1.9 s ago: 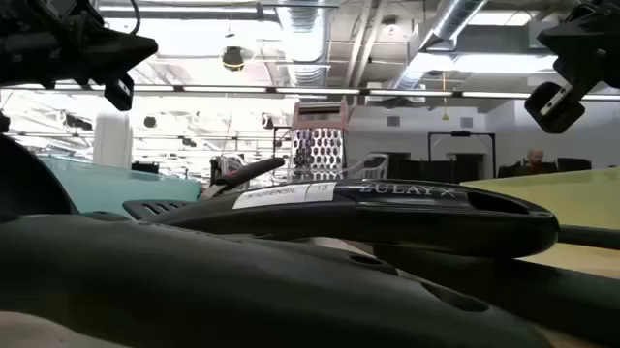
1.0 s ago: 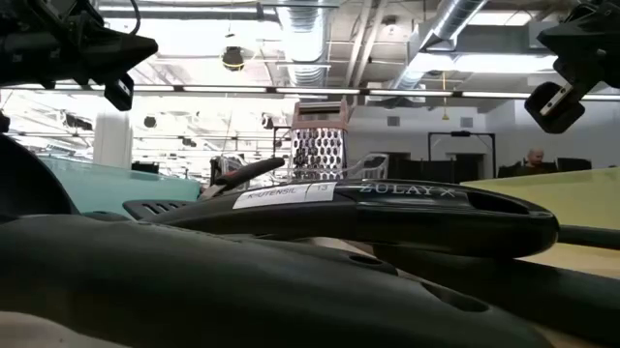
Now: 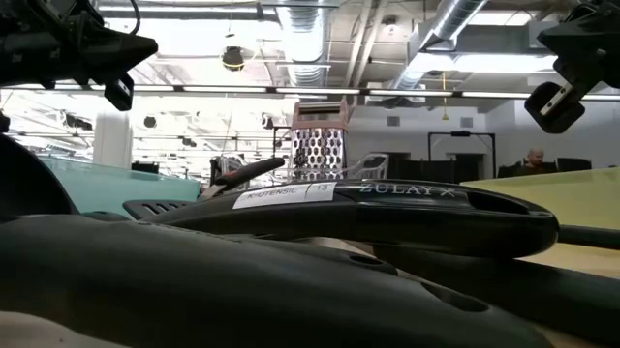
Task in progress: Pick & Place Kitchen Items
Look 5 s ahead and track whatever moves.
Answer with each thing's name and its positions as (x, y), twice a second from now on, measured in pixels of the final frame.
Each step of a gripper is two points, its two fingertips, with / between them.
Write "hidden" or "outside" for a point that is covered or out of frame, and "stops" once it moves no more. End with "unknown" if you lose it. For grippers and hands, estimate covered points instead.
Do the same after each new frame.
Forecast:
black slotted spatula: (378, 220) (378, 220) (378, 220) (378, 220) (378, 220) (378, 220) (378, 220) (378, 220) (375, 220) (341, 215) (310, 178)
glossy black Zulay utensil with white label: (339, 218) (339, 218) (339, 218) (339, 218) (339, 218) (339, 218) (339, 218) (339, 219) (338, 220) (316, 219) (289, 220)
matte black utensil with thick handle: (228, 276) (228, 276) (228, 276) (228, 276) (228, 276) (228, 276) (228, 276) (228, 276) (228, 276) (193, 293) (213, 336)
robot's left gripper: (155, 46)/(155, 46) (155, 43)/(155, 42) (155, 35)/(154, 34) (154, 30)/(154, 30) (154, 30)/(154, 30) (161, 45)/(160, 45) (161, 39)/(161, 39) stops
robot's right gripper: (540, 38)/(540, 38) (536, 39)/(536, 40) (516, 49)/(516, 49) outside (418, 20)/(414, 33) (445, 100)/(429, 126) (459, 180)/(440, 187) (508, 225)/(466, 221) (555, 296)/(482, 267) (515, 296)/(495, 286) (459, 227)/(451, 228)

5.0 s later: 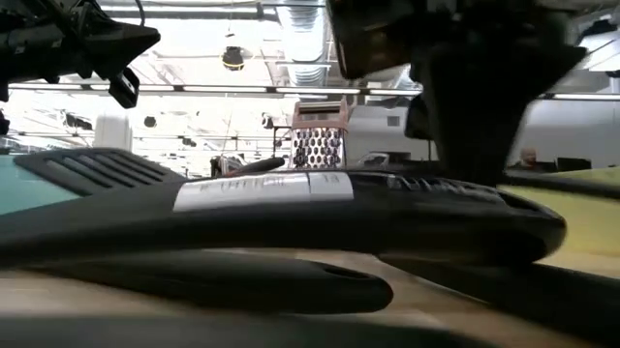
black slotted spatula: (310, 178) (286, 87) (399, 93) (456, 104) (495, 97) (520, 110) (482, 73) (451, 42) (507, 90) (562, 137) (573, 160)
glossy black Zulay utensil with white label: (289, 220) (271, 217) (279, 217) stops
matte black utensil with thick handle: (213, 336) (247, 295) (250, 269) stops
robot's right gripper: (459, 227)/(451, 228) (426, 70)/(426, 73) (474, 82)/(475, 83) (581, 66)/(582, 66) outside outside outside outside outside outside outside

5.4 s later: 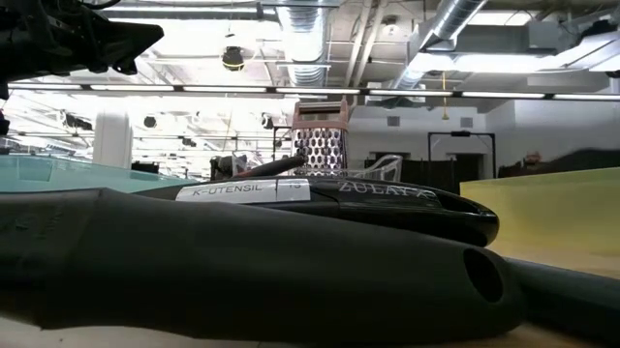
black slotted spatula: (572, 174) (564, 189) (560, 195) hidden hidden hidden hidden hidden hidden hidden hidden
solid black turner with metal shaft: (457, 273) (457, 273) (457, 273) (457, 273) (457, 273) (457, 273) (457, 273) (457, 273) (455, 265) (450, 162) (471, 78)
glossy black Zulay utensil with white label: (279, 217) (279, 217) (279, 217) (279, 217) (279, 217) (279, 217) (279, 217) (279, 217) (298, 218) (298, 232) (298, 240)
matte black utensil with thick handle: (250, 269) (250, 269) (250, 269) (250, 269) (250, 269) (250, 269) (250, 269) (250, 269) (250, 271) (255, 283) (258, 290)
robot's right gripper: outside outside outside outside outside outside (345, 74)/(373, 113) (306, 198)/(343, 209) (330, 241)/(346, 242) (349, 188)/(354, 190) (436, 59)/(439, 63)

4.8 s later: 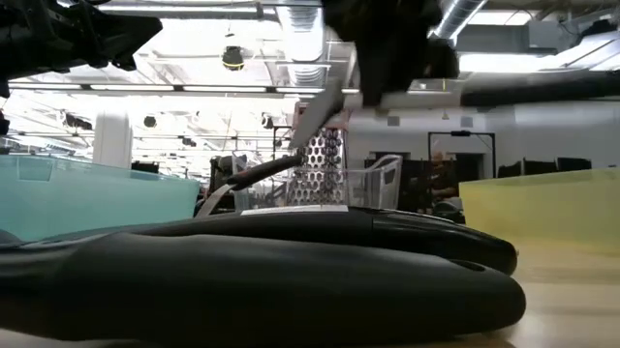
solid black turner with metal shaft: (448, 101) (506, 44) (568, 118) (573, 140) (578, 162) (580, 168) (581, 169) hidden hidden hidden hidden
robot's right gripper: (372, 109)/(376, 112) (527, 37)/(531, 39) outside outside outside outside outside outside outside outside outside/(618, 77)

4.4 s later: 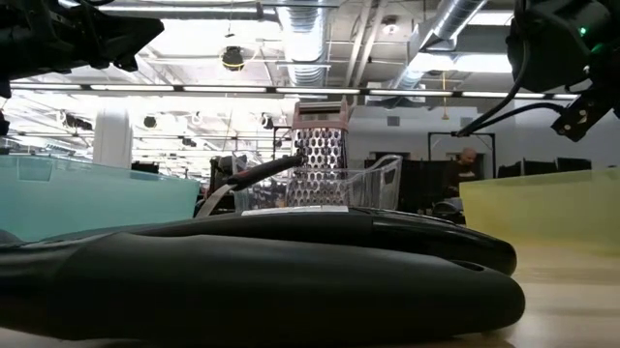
robot's right gripper: outside outside outside (289, 33)/(303, 67) (239, 140)/(274, 165) (238, 142)/(273, 166) (211, 176)/(246, 201) (228, 183)/(229, 183) (226, 168)/(228, 169) (227, 158)/(250, 174) (216, 150)/(256, 180)

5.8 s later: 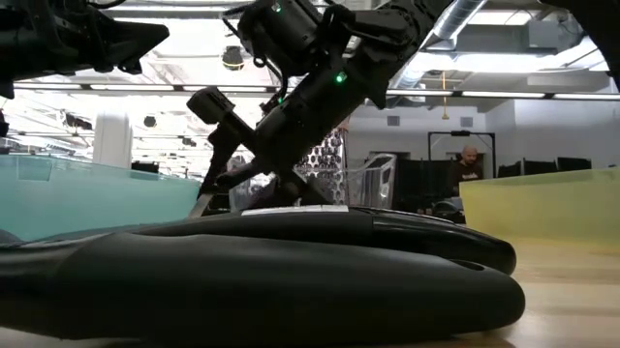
gray serving spoon with red-accented handle: (203, 197) (188, 201) (178, 191) hidden hidden hidden hidden hidden hidden (571, 65) (563, 83)
robot's right gripper: (203, 193)/(230, 216) (207, 195)/(213, 200) (209, 168)/(216, 173) (223, 20)/(229, 29) outside outside outside outside outside (526, 44)/(529, 47) (510, 66)/(513, 69)

